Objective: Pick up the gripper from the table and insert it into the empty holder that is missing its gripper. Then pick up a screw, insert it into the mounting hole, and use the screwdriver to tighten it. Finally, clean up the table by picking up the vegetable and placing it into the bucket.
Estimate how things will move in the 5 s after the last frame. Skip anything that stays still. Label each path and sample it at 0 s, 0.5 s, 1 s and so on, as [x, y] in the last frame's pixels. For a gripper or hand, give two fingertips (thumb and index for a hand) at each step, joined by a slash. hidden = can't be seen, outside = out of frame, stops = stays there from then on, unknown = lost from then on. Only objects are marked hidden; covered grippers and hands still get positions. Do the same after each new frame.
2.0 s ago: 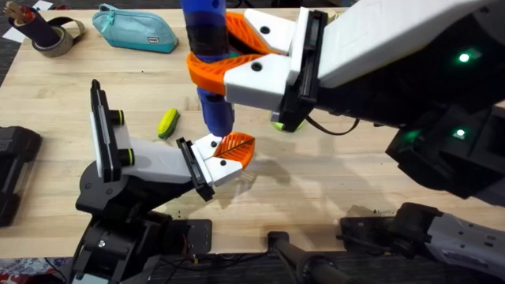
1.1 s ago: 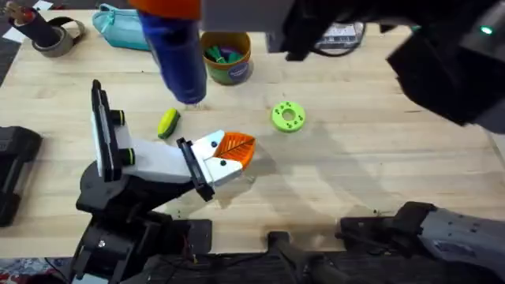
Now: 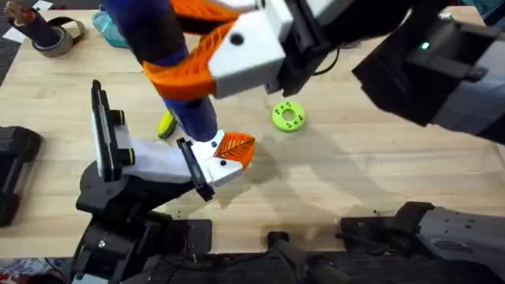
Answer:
blue electric screwdriver: [164, 55] [166, 59] [169, 63] [172, 67] [175, 72] [178, 73] [180, 75] [181, 76] [182, 76] [182, 70] [181, 60]
right gripper: [144, 65]/[151, 12] [146, 67]/[155, 16] [150, 70]/[158, 21] [154, 74]/[162, 27] [159, 78]/[166, 33] [162, 79]/[169, 35] [165, 80]/[172, 37] [166, 82]/[173, 38] [167, 83]/[174, 40] [165, 77]/[173, 33] [161, 65]/[171, 21]

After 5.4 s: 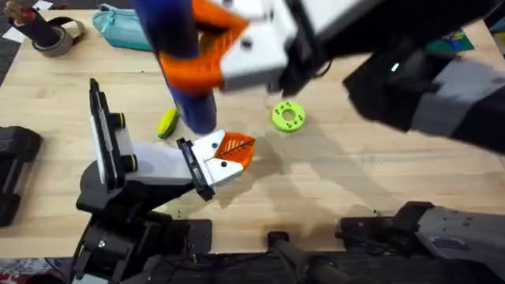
blue electric screwdriver: [180, 52] [240, 47] [299, 42] [347, 48] [344, 77] [342, 77] [342, 77] [342, 77] [342, 77] [342, 77] [330, 111]
left gripper: [255, 138]/[256, 140] [255, 138]/[256, 140] [255, 138]/[256, 140] [255, 138]/[256, 140] [255, 138]/[255, 139] [250, 130]/[257, 141] [236, 102]/[267, 150] [235, 102]/[267, 149] [235, 102]/[267, 148] [215, 91]/[252, 125] [194, 83]/[235, 107]
right gripper: [159, 55]/[169, 12] [217, 47]/[228, 13] [275, 38]/[287, 14] [323, 44]/[336, 30] [322, 78]/[338, 65] [332, 67]/[365, 47] [361, 40]/[418, 19] [360, 40]/[416, 19] [358, 41]/[414, 19] [367, 54]/[421, 27] [372, 65]/[425, 46]
human hand: outside outside outside outside outside outside outside outside [335, 210]/[344, 185] [335, 105]/[346, 85] [321, 126]/[338, 105]

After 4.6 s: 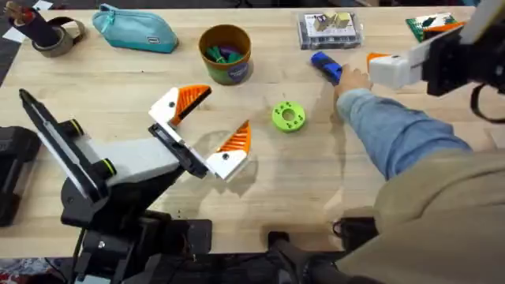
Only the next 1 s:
blue electric screwdriver: [342, 77] [327, 119] hidden
left gripper: [211, 88]/[249, 120] [189, 81]/[231, 103] [168, 80]/[211, 92]
right gripper: [368, 56]/[423, 29] [373, 68]/[426, 50] [373, 80]/[424, 69]
human hand: [335, 84]/[346, 65] [318, 136]/[336, 115] outside

